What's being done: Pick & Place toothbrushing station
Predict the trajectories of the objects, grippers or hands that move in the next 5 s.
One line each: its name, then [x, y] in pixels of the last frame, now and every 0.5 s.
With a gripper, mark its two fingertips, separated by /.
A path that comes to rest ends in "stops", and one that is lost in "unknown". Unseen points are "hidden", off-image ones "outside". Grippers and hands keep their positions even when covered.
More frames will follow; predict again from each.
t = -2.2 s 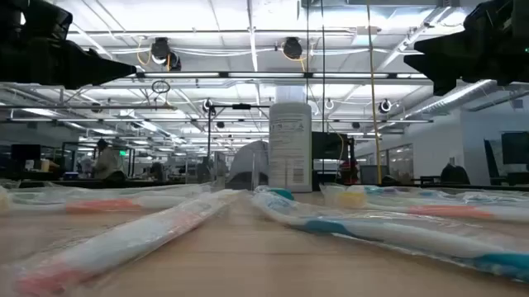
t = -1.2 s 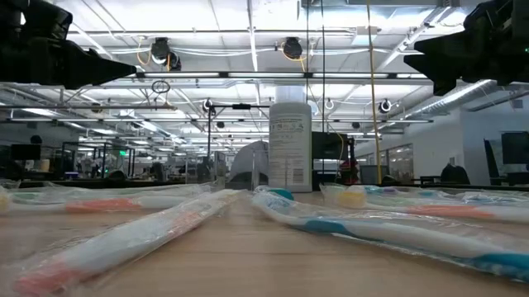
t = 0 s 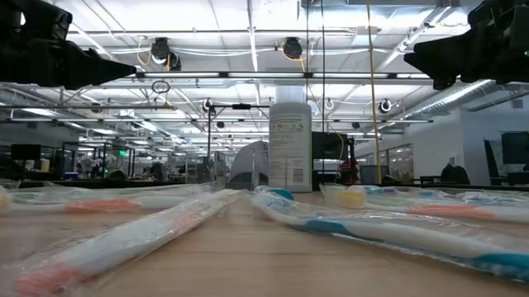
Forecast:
green and white wrapped toothbrush: [121, 190] [121, 190] [121, 190] [121, 190] [121, 190] [121, 190] [121, 190] [121, 190] [121, 190] [121, 190] [133, 176]
robot's left gripper: [137, 69]/[131, 68] [135, 54]/[132, 46] [149, 72]/[149, 64] [170, 117]/[171, 120] [168, 149]/[170, 149] [173, 154]/[172, 151] [155, 188]/[155, 188] [168, 190]/[169, 190] [183, 180]/[185, 180] [173, 205]/[176, 207] [173, 183]/[173, 183]

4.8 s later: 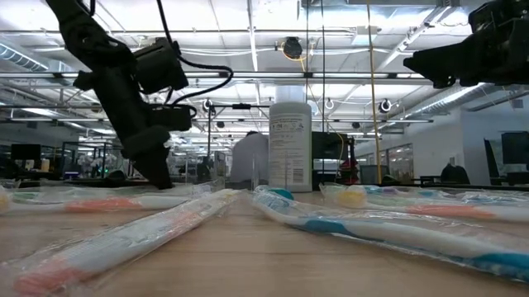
green and white wrapped toothbrush: [121, 190] [151, 156] [204, 95] [218, 104] [223, 130] [214, 148] [216, 149] stops
robot's left gripper: [172, 194]/[173, 194] [206, 138]/[206, 138] [231, 57]/[232, 56] [233, 93]/[234, 93] [231, 102]/[234, 102] [225, 122]/[228, 123] [217, 112]/[225, 117] [204, 91]/[212, 97] [219, 100]/[223, 100] [218, 106]/[218, 99] [211, 112]/[211, 106]

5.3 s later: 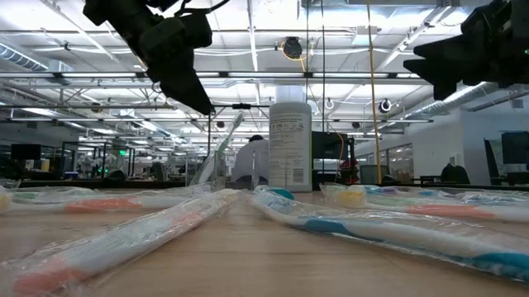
small teal mouthwash bottle: hidden hidden hidden hidden hidden hidden hidden hidden hidden [214, 83] [239, 102]
robot's left gripper: [211, 112]/[211, 106] [176, 135]/[172, 131] [204, 118]/[193, 117] [177, 120]/[154, 114] [41, 144]/outside outside outside outside outside [171, 89]/[156, 98] [242, 85]/[235, 91]

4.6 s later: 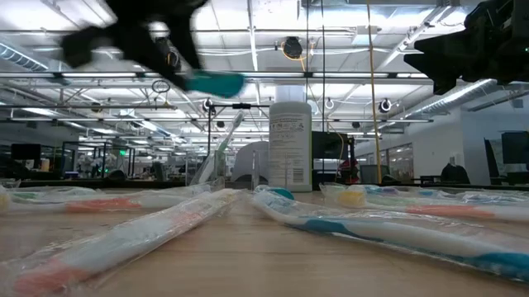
small teal mouthwash bottle: [214, 83] [245, 107] [235, 129] [228, 151] [226, 165] [226, 166] stops
robot's left gripper: [211, 82]/[199, 91] [240, 93]/[232, 99] [225, 122]/[216, 126] [231, 125]/[219, 134] [238, 127]/[227, 139] [246, 112]/[239, 125] [237, 131]/[230, 138] [230, 135]/[226, 142] [233, 136]/[229, 142] [226, 133]/[222, 139] [180, 72]/[180, 76]

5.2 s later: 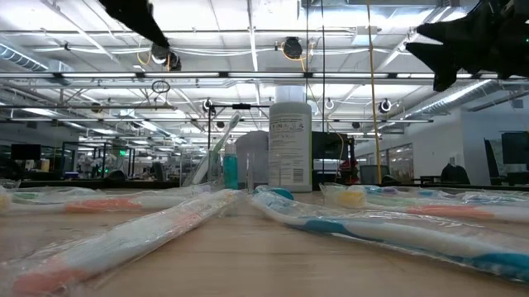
purple and white wrapped toothbrush: [400, 191] [400, 191] [400, 191] [400, 191] [400, 191] [399, 187] [395, 167] [392, 147] [365, 109] [303, 63] [254, 101]
robot's left gripper: [169, 46]/[168, 45] [133, 79]/[130, 75] [156, 60]/[152, 57] [170, 42]/[167, 39] [176, 38]/[174, 37] [174, 44]/[173, 42] [174, 45]/[174, 42] [170, 50]/[167, 43] [170, 43]/[165, 35] [178, 31]/[174, 22] [178, 31]/[174, 22]
robot's right gripper: [416, 41]/[408, 55] [420, 14]/[412, 26] [413, 42]/[419, 48] [381, 61]/[382, 70] [344, 107]/[347, 112] [395, 158]/[399, 157] [411, 182]/[418, 181] [398, 168]/[399, 168] [356, 85]/[356, 85] [280, 38]/[280, 38] [244, 90]/[245, 91]

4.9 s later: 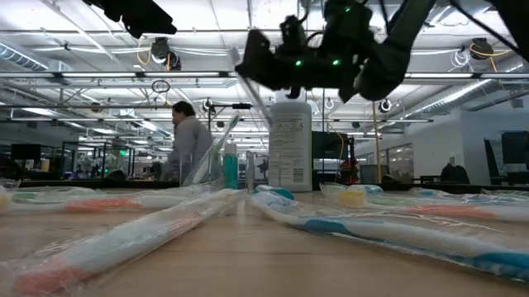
purple and white wrapped toothbrush: [253, 92] [260, 141] [257, 145] stops
robot's left gripper: [178, 31]/[174, 22] [177, 32]/[173, 23] [177, 32]/[173, 23] [177, 32]/[173, 23] [168, 46]/[165, 35] [96, 123]/[96, 111] [46, 190]/[50, 187] [80, 191]/[83, 183] [124, 176]/[124, 164] [76, 188]/[71, 177] [89, 188]/[86, 184]
robot's right gripper: [244, 77]/[245, 77] [257, 124]/[258, 124] [257, 125]/[262, 125] [256, 86]/[265, 81] [308, 108]/[311, 106] [311, 104]/[314, 103] stops

